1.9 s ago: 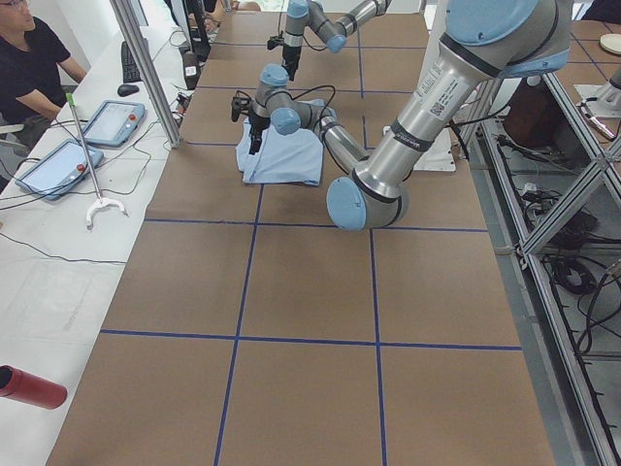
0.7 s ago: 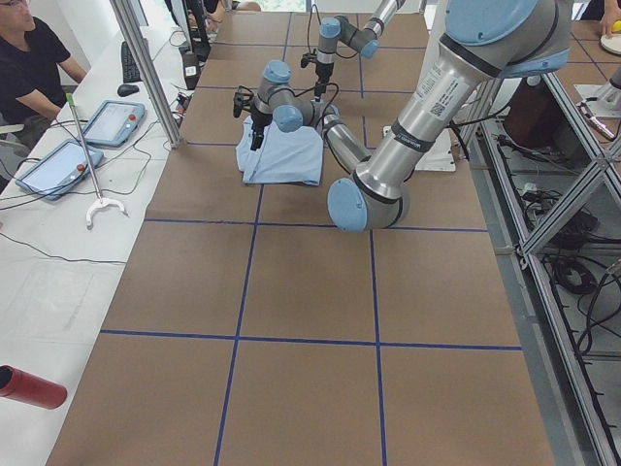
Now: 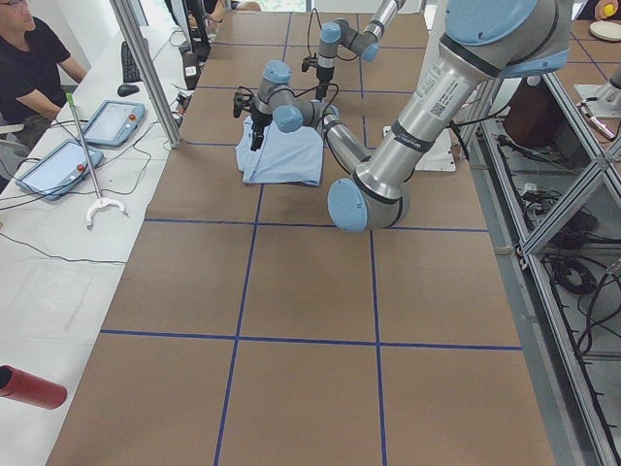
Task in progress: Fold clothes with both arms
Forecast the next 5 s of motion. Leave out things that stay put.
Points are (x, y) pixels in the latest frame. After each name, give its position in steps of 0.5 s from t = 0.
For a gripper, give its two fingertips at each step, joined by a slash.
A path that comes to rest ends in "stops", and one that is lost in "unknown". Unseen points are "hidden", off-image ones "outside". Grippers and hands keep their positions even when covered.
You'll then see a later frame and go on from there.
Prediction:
light blue shirt: (283, 145) (287, 143) (290, 141) (296, 138) (315, 131) (334, 124) (343, 120) stops
robot's left gripper: (253, 150)/(254, 131) (253, 151)/(254, 132) (254, 152)/(255, 133) (254, 149)/(255, 130) (255, 151)/(256, 132) (256, 149)/(258, 130) (263, 146)/(264, 126) (294, 148)/(292, 129) (319, 160)/(313, 142) (342, 161)/(333, 146) (342, 165)/(332, 150)
robot's right gripper: (319, 107)/(324, 98) (320, 106)/(322, 102) (321, 103)/(321, 103) (339, 96)/(339, 96) (371, 92)/(371, 92) (397, 93)/(397, 93) (387, 94)/(388, 88) (342, 82)/(347, 75) (314, 71)/(319, 66) (311, 69)/(316, 65) (308, 67)/(314, 63)

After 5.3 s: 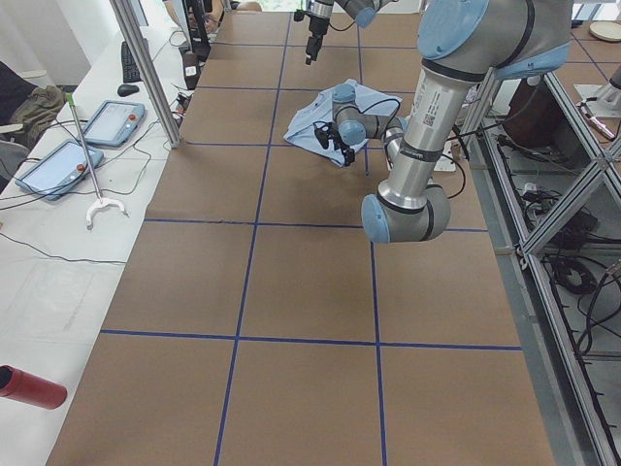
light blue shirt: (343, 120) (343, 120) (340, 121) (337, 121) (328, 127) (315, 136) (299, 143) (284, 149) (277, 151) stops
robot's left gripper: (346, 166)/(337, 151) (346, 165)/(339, 154) (342, 162)/(340, 158) (336, 159)/(335, 159) (304, 166)/(303, 165) (271, 165)/(271, 165) (238, 161)/(238, 161) (217, 164)/(217, 163) (212, 165)/(212, 154) (220, 169)/(220, 151) (239, 167)/(239, 148)
robot's right gripper: (308, 66)/(314, 62) (308, 66)/(314, 62) (308, 66)/(314, 62) (308, 66)/(314, 62) (308, 66)/(314, 62) (308, 66)/(314, 62) (308, 66)/(314, 62) (308, 64)/(313, 61) (306, 67)/(311, 62) (307, 75)/(312, 69) (309, 93)/(310, 82)

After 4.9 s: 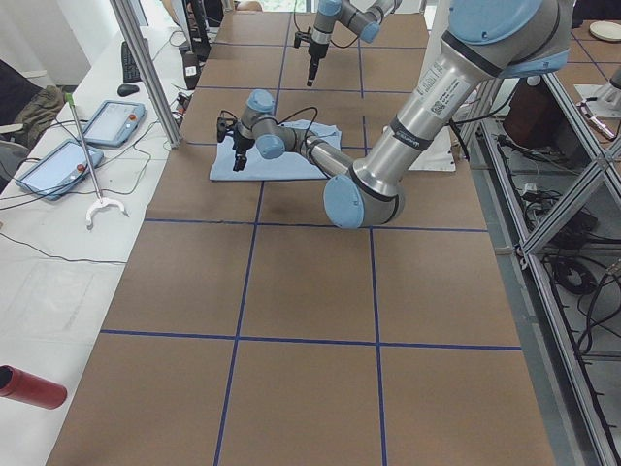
robot's left gripper: (235, 170)/(235, 151) (253, 161)/(252, 141) (265, 168)/(264, 148) stops
robot's right gripper: (309, 87)/(311, 77) (314, 109)/(313, 96) (327, 122)/(321, 108) (332, 132)/(324, 119) (332, 136)/(323, 124) (334, 137)/(327, 129) (335, 137)/(330, 132) (332, 135)/(329, 132) (327, 132)/(327, 131) (320, 125)/(320, 125) (329, 112)/(329, 111)

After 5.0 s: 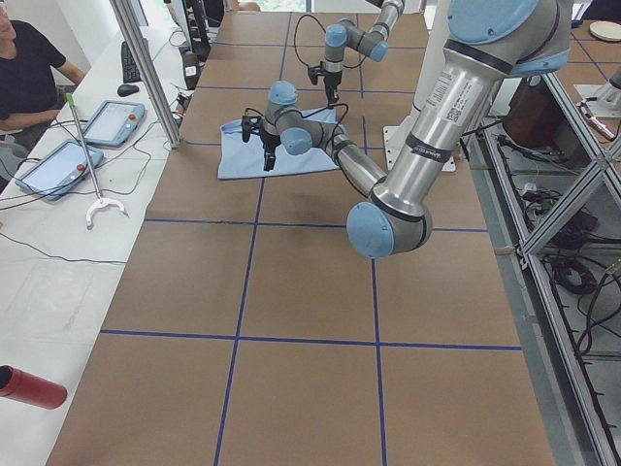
light blue shirt: (279, 146) (286, 143) (292, 140) stops
robot's left gripper: (266, 170)/(265, 150) (266, 171)/(265, 151) (268, 170)/(268, 150) (302, 165)/(297, 145) (327, 161)/(317, 144) (338, 160)/(325, 146) (350, 160)/(336, 147) (357, 162)/(343, 150) (357, 163)/(343, 152) (363, 162)/(349, 151) (364, 163)/(351, 152)
robot's right gripper: (330, 111)/(330, 110) (339, 101)/(338, 99) (326, 101)/(324, 90) (308, 89)/(308, 80) stops

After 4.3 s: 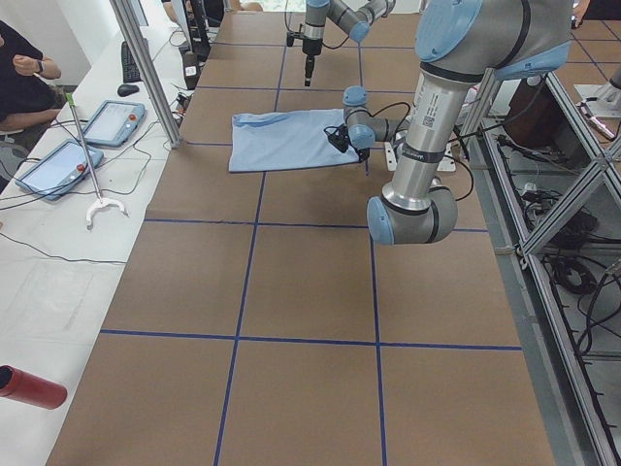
robot's left gripper: (360, 162)/(347, 151) (364, 162)/(351, 152) (362, 163)/(351, 153) (360, 160)/(354, 155) (359, 157)/(356, 155) (360, 158)/(355, 154) (360, 159)/(355, 155) (360, 159)/(357, 156) stops
robot's right gripper: (307, 87)/(308, 79) (307, 87)/(308, 79) (306, 86)/(307, 78) (306, 86)/(307, 78) (306, 86)/(307, 78) (306, 86)/(307, 78) (306, 86)/(307, 77) (305, 86)/(307, 77) (306, 86)/(307, 78) (314, 95)/(319, 87) (326, 108)/(334, 99)

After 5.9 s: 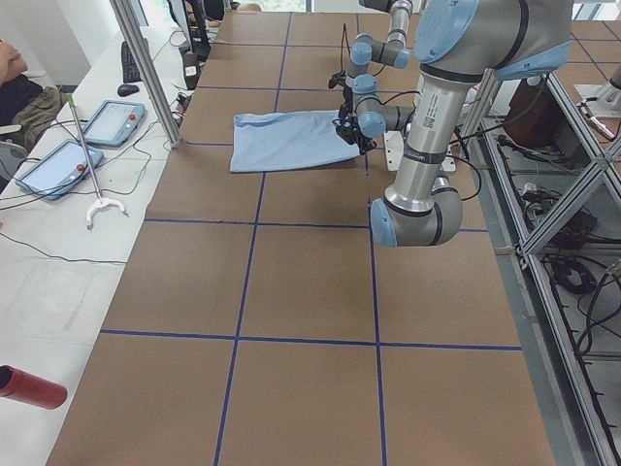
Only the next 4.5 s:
light blue shirt: (294, 140) (294, 140) (294, 140) (294, 140) (294, 140) (295, 140) (295, 140) (295, 140) (300, 140) (309, 141)
robot's left gripper: (362, 154)/(362, 154) (362, 154)/(362, 153) (362, 155)/(362, 154) (362, 155)/(362, 154) (362, 155)/(362, 155) (363, 155)/(363, 155) (363, 155)/(363, 155) (363, 154)/(363, 154) (365, 152)/(364, 152) (381, 143)/(381, 142)
robot's right gripper: (342, 125)/(350, 115) (343, 124)/(351, 114) (344, 124)/(351, 115) (344, 125)/(351, 116) (344, 125)/(350, 117) (345, 124)/(349, 119) (344, 124)/(346, 122) (345, 124)/(345, 123) (347, 122)/(348, 121) (360, 117)/(360, 117)

